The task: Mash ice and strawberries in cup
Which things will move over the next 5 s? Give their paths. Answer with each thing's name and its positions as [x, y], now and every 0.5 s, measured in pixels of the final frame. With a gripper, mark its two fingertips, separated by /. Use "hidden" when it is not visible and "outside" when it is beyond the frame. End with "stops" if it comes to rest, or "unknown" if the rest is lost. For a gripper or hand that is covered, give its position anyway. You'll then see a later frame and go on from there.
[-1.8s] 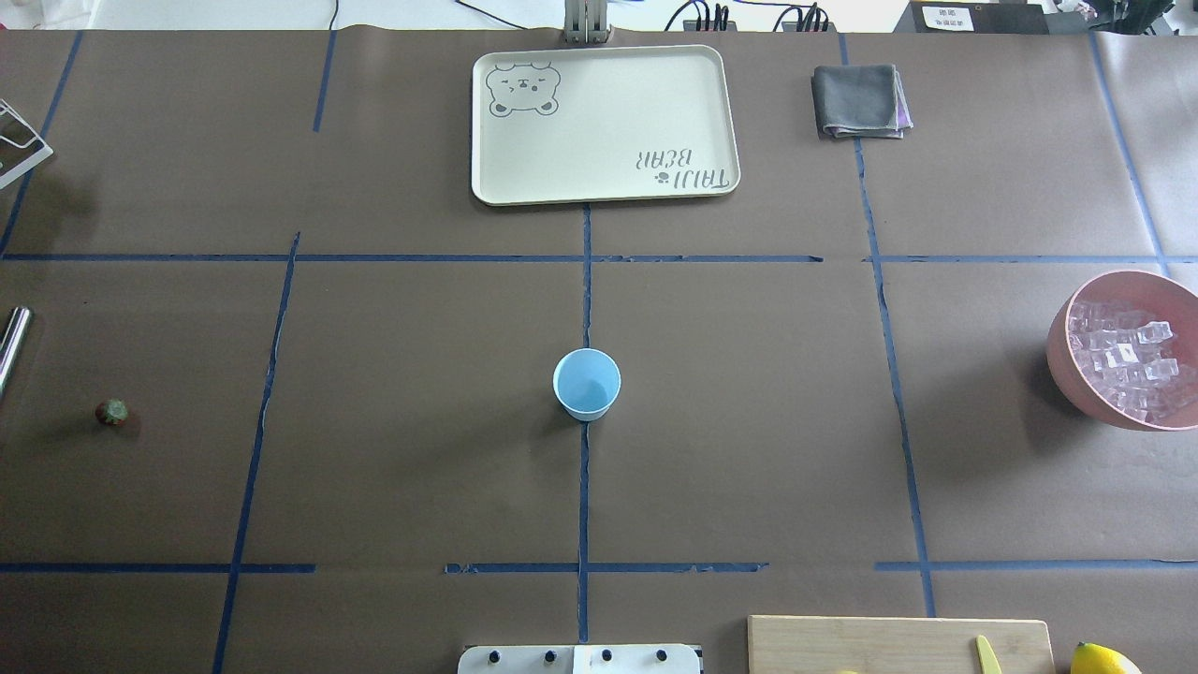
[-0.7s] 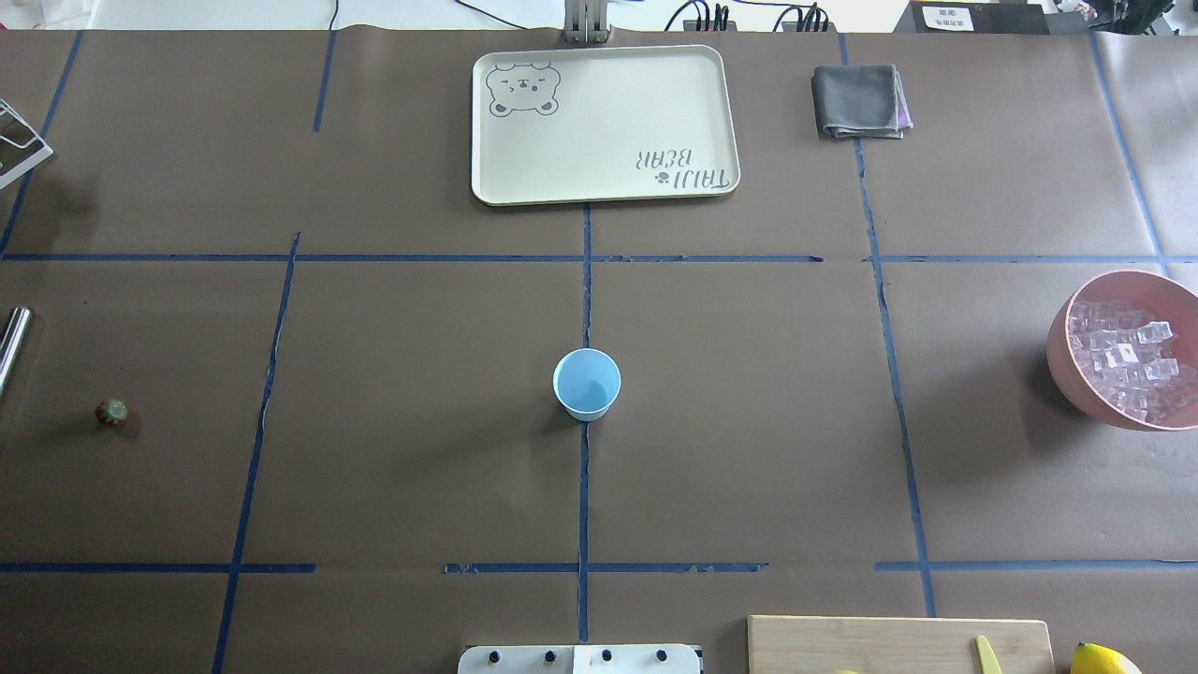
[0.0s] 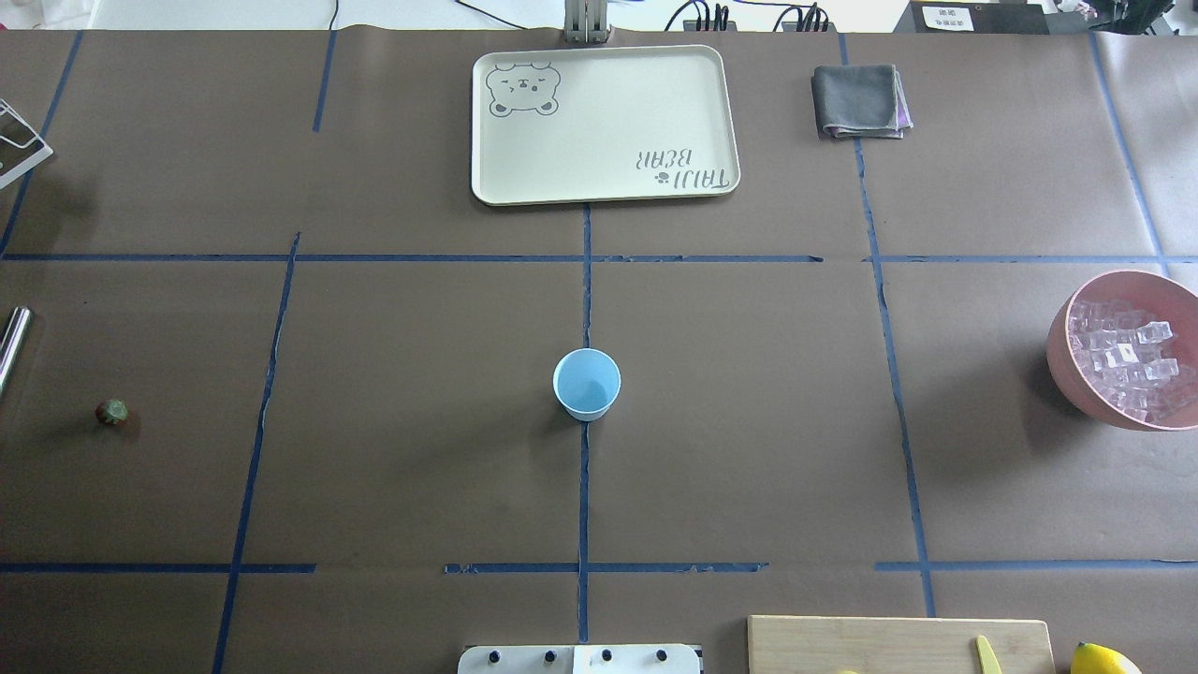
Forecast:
robot's right gripper: outside outside outside [1165, 286]/outside [1141, 311]/outside [1138, 322]/[1194, 320] [1134, 332]/[1184, 330] [1133, 337]/[1183, 335] [1132, 339]/[1176, 337] [1154, 333]/[1173, 332] [1191, 286]/outside

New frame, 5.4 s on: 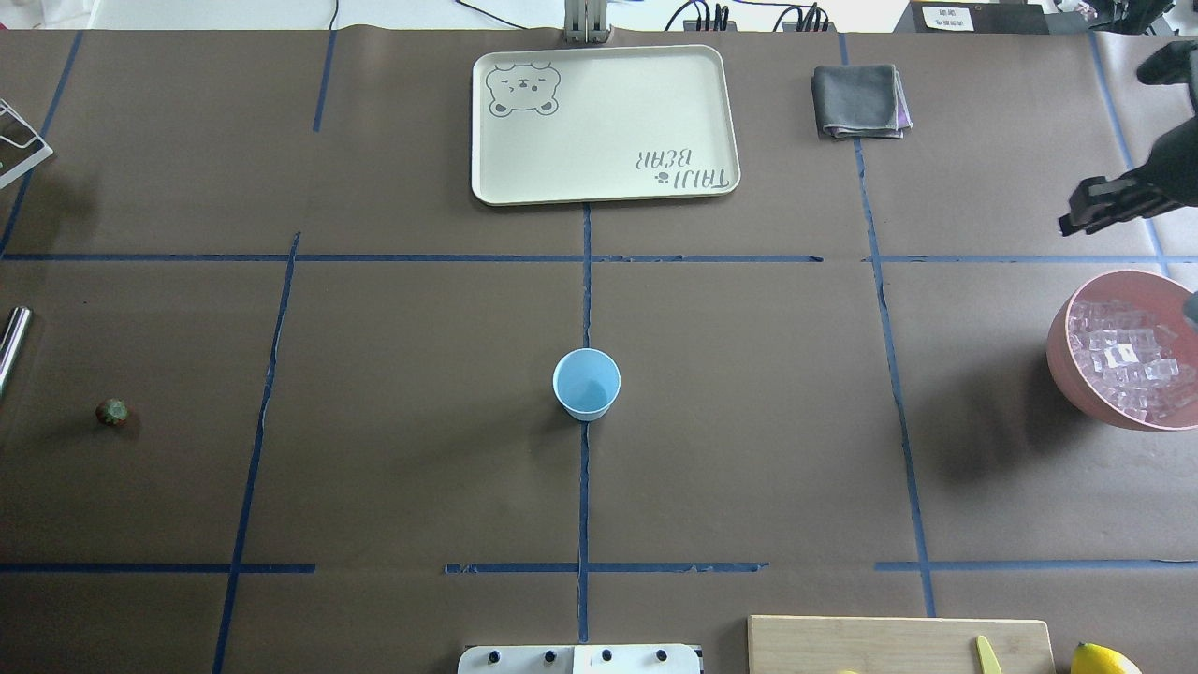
clear ice cube: [1088, 228] [819, 265] [659, 337] hidden hidden hidden hidden [595, 393] stops
robot's right gripper: [1055, 230]/[1074, 229] [781, 265]/[801, 265] [647, 337]/[668, 336] [598, 361]/[618, 360] [580, 369]/[600, 368] [576, 371]/[597, 369] [566, 372]/[606, 369] [550, 356]/[628, 351] [642, 294]/[725, 297] [814, 280]/[901, 279] [1021, 292]/[1105, 288]

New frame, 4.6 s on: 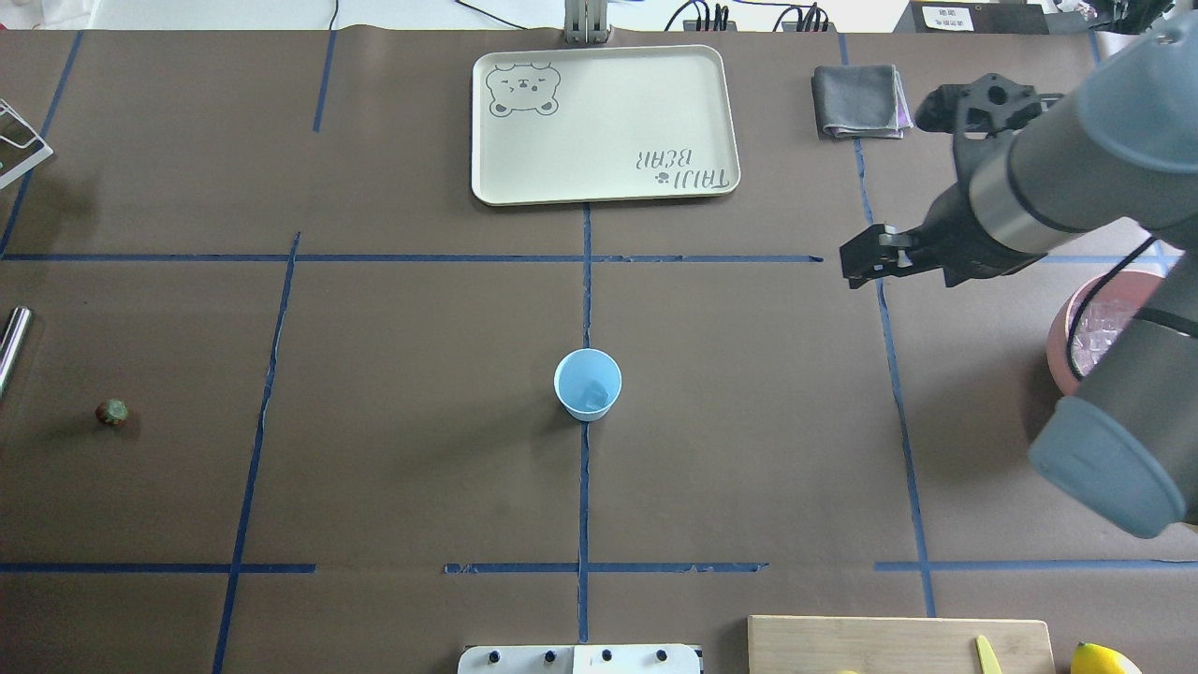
robot's right gripper: [855, 280]/[942, 278] [1055, 300]/[1138, 295] [1122, 338]/outside [1157, 362]/outside [1172, 371]/outside [1165, 365]/outside [1156, 361]/outside [1147, 364]/[1189, 355] [1147, 370]/[1188, 361] stops

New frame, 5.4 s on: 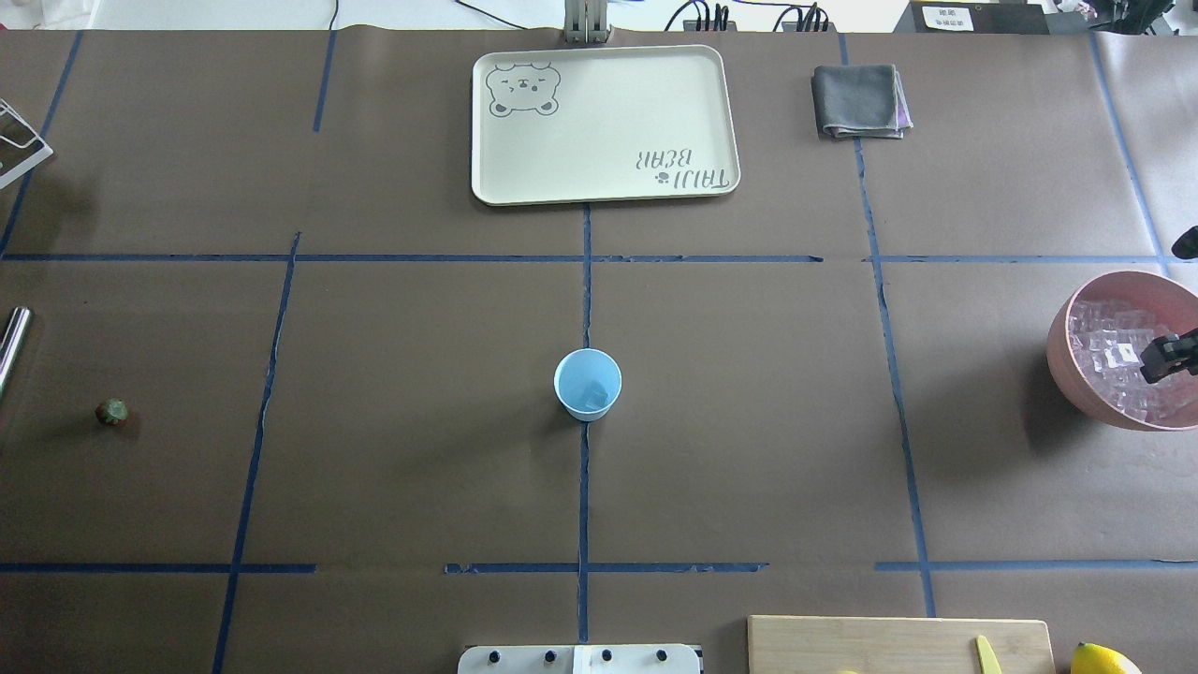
clear ice cube: [1161, 369] [1161, 369] [1181, 365] [1096, 352] [899, 328] [702, 304] [646, 329] [593, 355] [583, 368] [584, 380] [580, 391]
robot's right gripper: [1146, 377]/[1186, 369] [1152, 376]/[1171, 372] [1170, 379]/[1189, 376] [1163, 332]/[1183, 329] [953, 263]/[973, 262] [692, 305]/[713, 307] [565, 346]/[584, 348] [566, 360]/[586, 362] [577, 369]/[597, 371] [574, 377]/[595, 379] [557, 377]/[606, 382]

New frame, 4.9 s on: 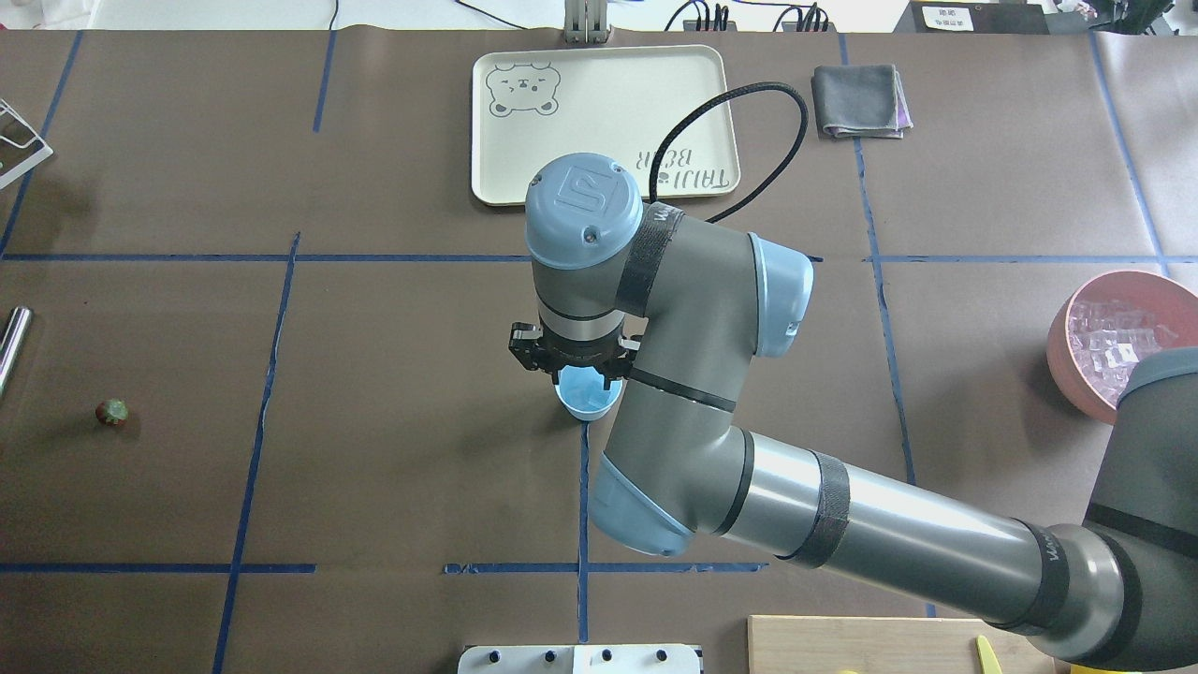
robot's right gripper: [561, 378]/[603, 382] [542, 373]/[613, 380] [596, 326]/[683, 339] [824, 265]/[917, 276] [1077, 269]/[1170, 266] [1158, 300]/outside [1153, 323]/outside [1131, 342]/outside [1121, 358]/[1192, 360] [1097, 365]/[1164, 368] [1093, 365]/[1155, 366]

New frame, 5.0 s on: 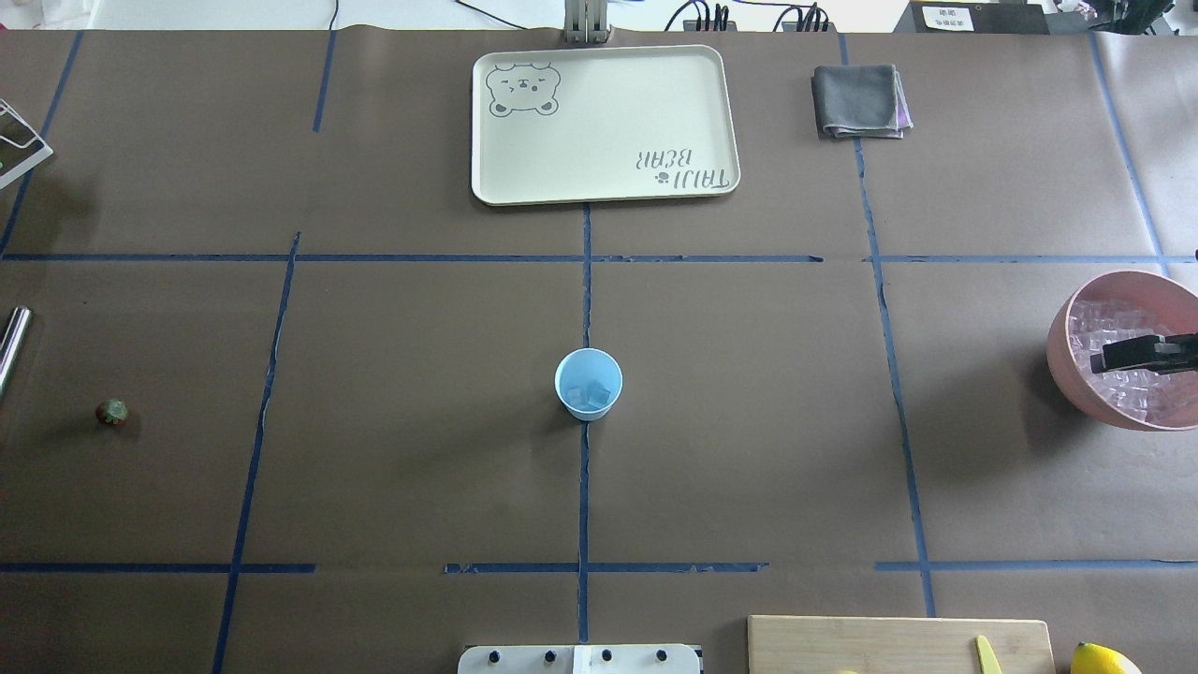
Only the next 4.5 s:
clear ice cube: hidden [1119, 354] hidden hidden hidden [1117, 354] [1128, 339] [1050, 283] [882, 254] [715, 310]
robot's right gripper: [1094, 365]/[1155, 366] [1107, 367]/[1160, 363] [1099, 359]/[1147, 355] [1094, 358]/[1141, 354] [1095, 358]/[1139, 354] [1107, 356]/[1129, 354] [1127, 335]/[1144, 335] [1051, 282]/[1069, 281] [868, 239]/[889, 239] [677, 317]/[700, 318]

